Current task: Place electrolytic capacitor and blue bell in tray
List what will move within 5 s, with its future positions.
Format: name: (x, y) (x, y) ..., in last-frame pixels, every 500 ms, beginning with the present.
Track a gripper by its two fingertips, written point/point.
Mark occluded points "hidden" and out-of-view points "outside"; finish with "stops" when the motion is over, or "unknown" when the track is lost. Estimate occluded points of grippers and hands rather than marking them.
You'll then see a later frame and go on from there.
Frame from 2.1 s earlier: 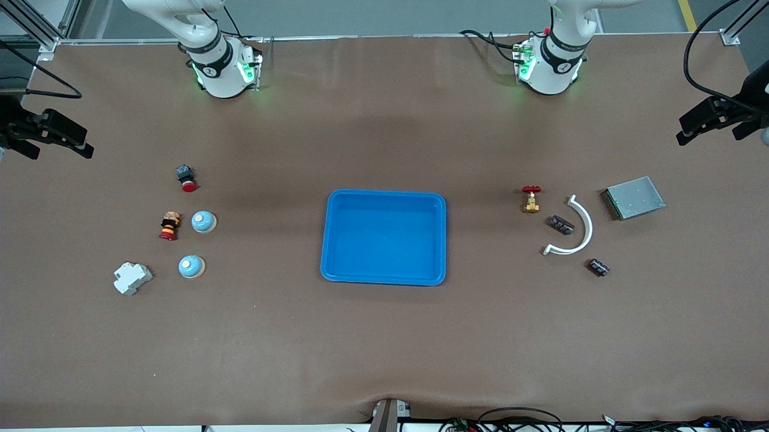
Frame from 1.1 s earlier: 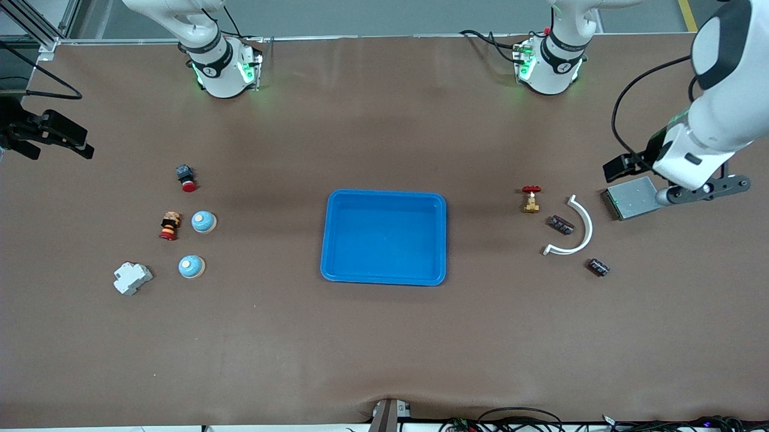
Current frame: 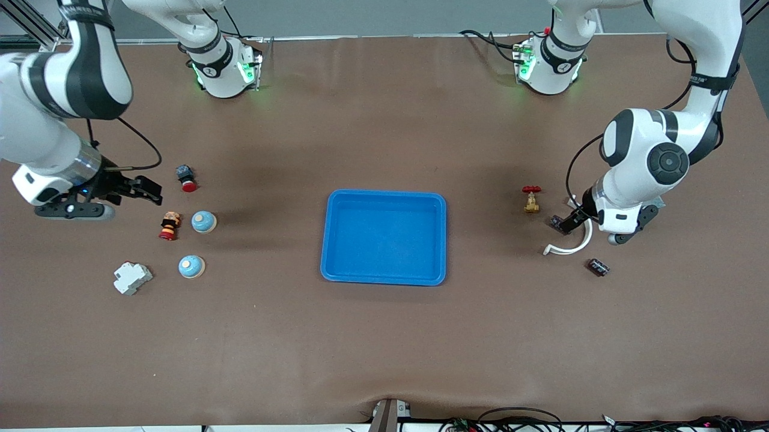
blue bell: (203, 221) (203, 221) (203, 221) (203, 221) (204, 222) (204, 222) (219, 220) (260, 215) (311, 214) (336, 216) (350, 218)
black electrolytic capacitor: (561, 224) (561, 224) (561, 224) (553, 225) (545, 225) (536, 226) (479, 226) (430, 227) (417, 232) stops
robot's left gripper: (564, 226)/(587, 205) (561, 233)/(580, 212) (559, 235)/(574, 217) (559, 233)/(567, 222) (557, 234)/(563, 227) (534, 235)/(540, 228) (479, 234)/(484, 226) (426, 234)/(431, 226) (416, 237)/(422, 230) (418, 253)/(431, 235) (454, 276)/(470, 247)
robot's right gripper: (121, 202)/(159, 202) (148, 210)/(182, 210) (169, 225)/(201, 225) (180, 228)/(210, 228) (186, 225)/(215, 225) (195, 225)/(216, 225) (208, 223)/(229, 223) (253, 214)/(275, 217) (300, 209)/(321, 215) (333, 214)/(353, 221) (340, 215)/(359, 223)

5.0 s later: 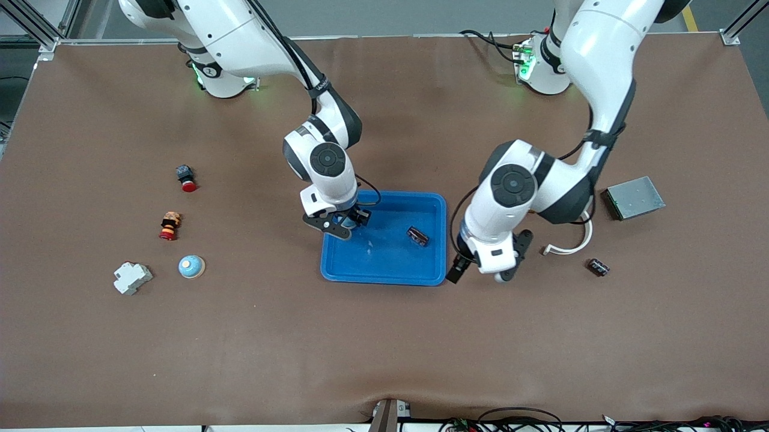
robot's left gripper: (452, 276)/(469, 247) (508, 286)/(528, 256) (565, 278)/(591, 251) (602, 271)/(632, 247) (623, 267)/(656, 246) (618, 272)/(646, 251) (603, 276)/(625, 255) (587, 273)/(603, 256) (595, 272)/(608, 257) (594, 271)/(604, 260) (597, 272)/(604, 264)
robot's right gripper: (339, 215)/(359, 223) (345, 218)/(364, 226) (345, 216)/(371, 227) (346, 212)/(374, 224) (337, 217)/(367, 228) (292, 236)/(325, 246) (253, 251)/(287, 257) (208, 258)/(242, 260) (178, 262)/(211, 262) (166, 267)/(199, 266) (173, 266)/(205, 266)

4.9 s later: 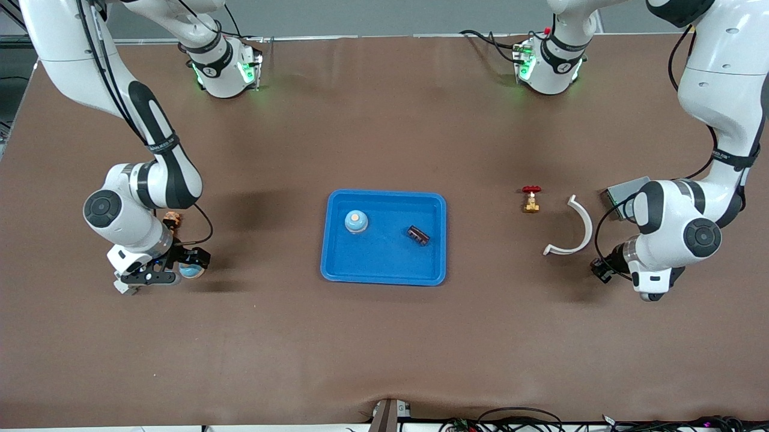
blue bell: (191, 268) (192, 268) (191, 268) (192, 268) (192, 268) (210, 270) (262, 267) (308, 260) (342, 251) (348, 251) (350, 252)
black electrolytic capacitor: (600, 268) (607, 271) (598, 275) (564, 274) (531, 274) (497, 268) (464, 268) (440, 268) (427, 263) stops
robot's left gripper: (596, 271)/(602, 263) (602, 275)/(609, 267) (594, 280)/(601, 271) (563, 282)/(569, 272) (526, 279)/(532, 269) (494, 274)/(500, 263) (461, 270)/(466, 259) (435, 272)/(439, 261) (422, 266)/(425, 255) stops
robot's right gripper: (172, 266)/(204, 266) (177, 266)/(208, 265) (171, 268)/(202, 268) (174, 268)/(205, 267) (183, 270)/(204, 269) (199, 269)/(220, 270) (254, 267)/(275, 272) (303, 255)/(323, 265) (336, 241)/(355, 253) (340, 240)/(358, 252) (344, 247)/(361, 258)

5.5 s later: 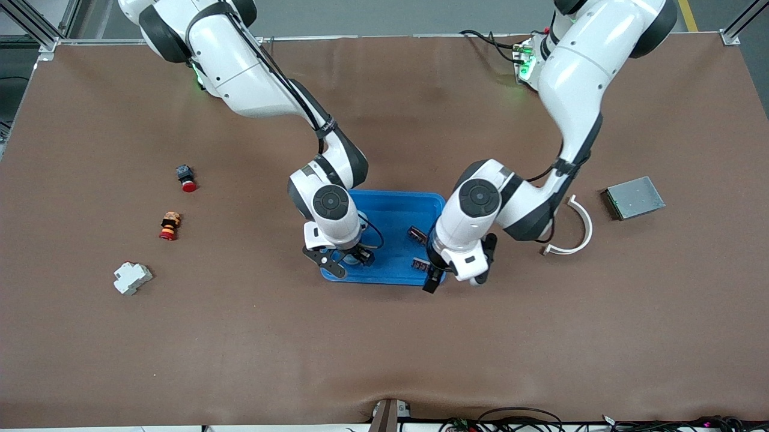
robot's left gripper: (427, 285)/(437, 255) (482, 294)/(498, 262) (549, 284)/(573, 254) (621, 258)/(655, 232) (650, 215)/(693, 193) (671, 178)/(717, 162) (694, 154)/(745, 142) (689, 149)/(740, 138) (692, 141)/(745, 132) stops
robot's right gripper: (342, 246)/(364, 261) (340, 243)/(366, 260) (326, 244)/(355, 259) (265, 256)/(300, 264) (195, 260)/(235, 262) (123, 253)/(166, 252) (80, 224)/(126, 224) (36, 197)/(86, 199) (11, 179)/(63, 182) (21, 179)/(70, 181) (29, 180)/(76, 181)

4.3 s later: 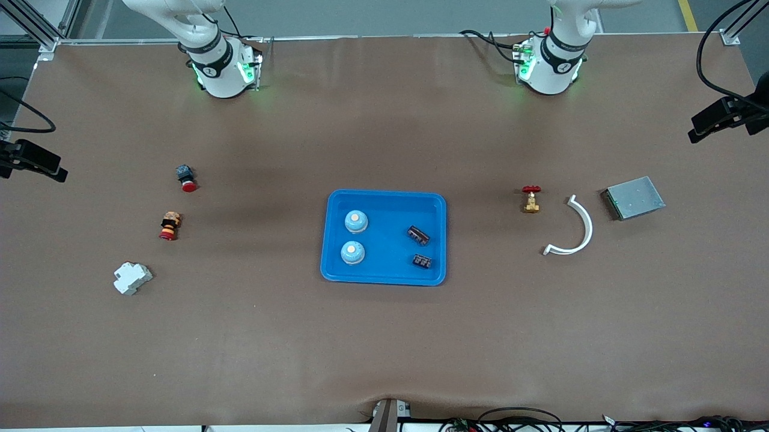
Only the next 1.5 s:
robot's right gripper: (13, 174)/(64, 178) (26, 180)/(74, 182) stops

